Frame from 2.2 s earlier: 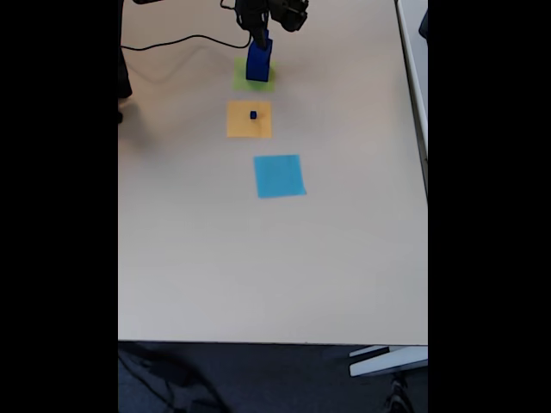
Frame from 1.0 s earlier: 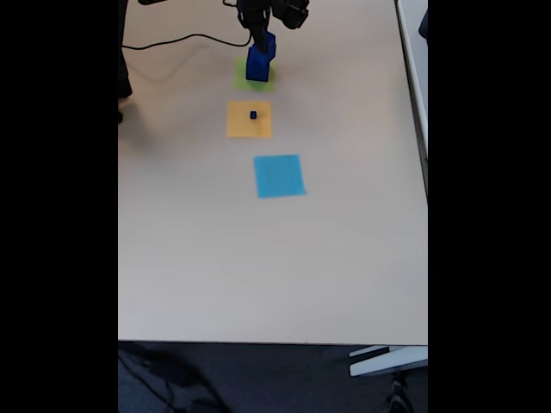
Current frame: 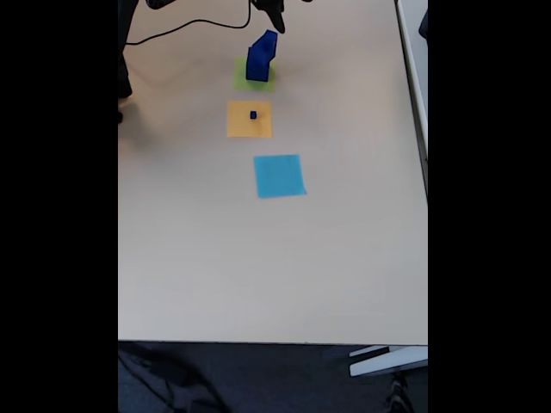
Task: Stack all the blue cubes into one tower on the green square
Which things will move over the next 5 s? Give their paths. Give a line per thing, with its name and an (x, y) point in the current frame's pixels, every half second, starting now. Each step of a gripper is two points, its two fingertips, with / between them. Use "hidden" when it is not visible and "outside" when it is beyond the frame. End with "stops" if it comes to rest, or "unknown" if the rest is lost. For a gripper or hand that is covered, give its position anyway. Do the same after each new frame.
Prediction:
gripper: (285, 16)/(285, 34) (298, 19)/(299, 38) (285, 32)/(284, 47) (311, 23)/(314, 40) (326, 12)/(329, 24) outside (293, 11)/(298, 32) (281, 16)/(282, 39) (277, 22)/(273, 44) (282, 29)/(279, 53) (288, 24)/(286, 48)

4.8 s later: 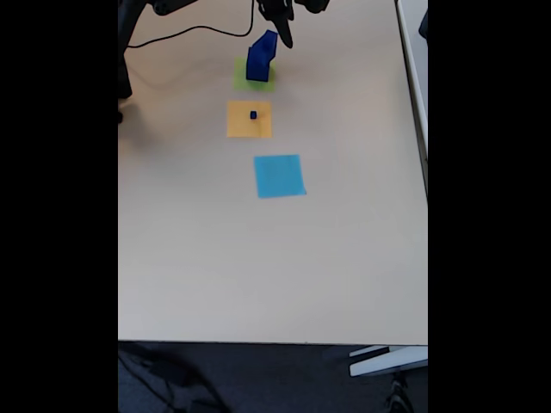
gripper: (294, 23)/(292, 49) (279, 28)/(277, 52) (277, 34)/(275, 57) (275, 35)/(272, 58) (274, 36)/(270, 58) (272, 40)/(268, 61) (270, 42)/(266, 62) (268, 42)/(266, 62) (265, 44)/(263, 63) (264, 44)/(263, 63) (264, 50)/(263, 67)

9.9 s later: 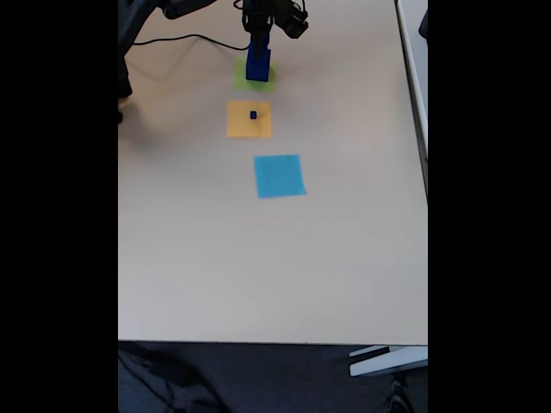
gripper: (260, 45)/(259, 57) (260, 45)/(258, 57) (260, 48)/(259, 59) (259, 46)/(258, 57) (259, 46)/(258, 57) (259, 46)/(258, 58) (259, 47)/(258, 59) (261, 47)/(261, 63) (274, 43)/(277, 62) (293, 36)/(301, 54) (310, 10)/(318, 27)

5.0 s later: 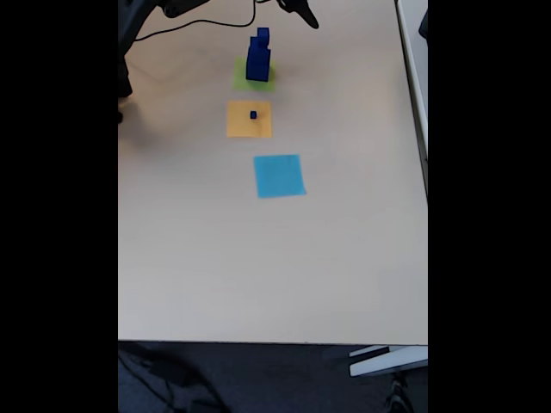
gripper: (310, 10)/(318, 27) (292, 9)/(296, 28) (280, 17)/(283, 35) (272, 19)/(275, 37) (268, 21)/(272, 38) (268, 27)/(272, 44) (268, 30)/(271, 45) (266, 30)/(269, 43) (266, 30)/(268, 41) stops

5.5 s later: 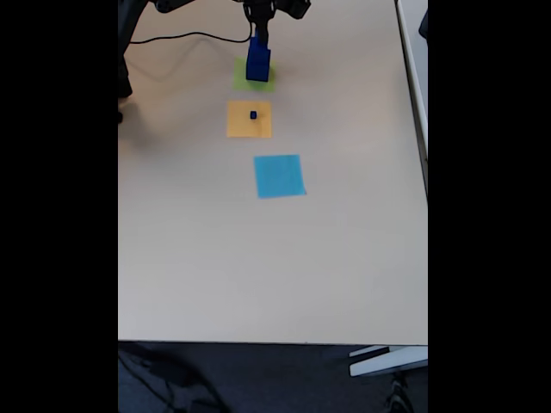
gripper: (262, 34)/(264, 41) (262, 35)/(264, 43) (260, 36)/(262, 43) (261, 37)/(262, 45) (260, 37)/(261, 45) (259, 37)/(260, 45) (259, 38)/(260, 45) (264, 36)/(267, 51) (301, 16)/(319, 31) (288, 11)/(302, 27) (261, 33)/(272, 51)

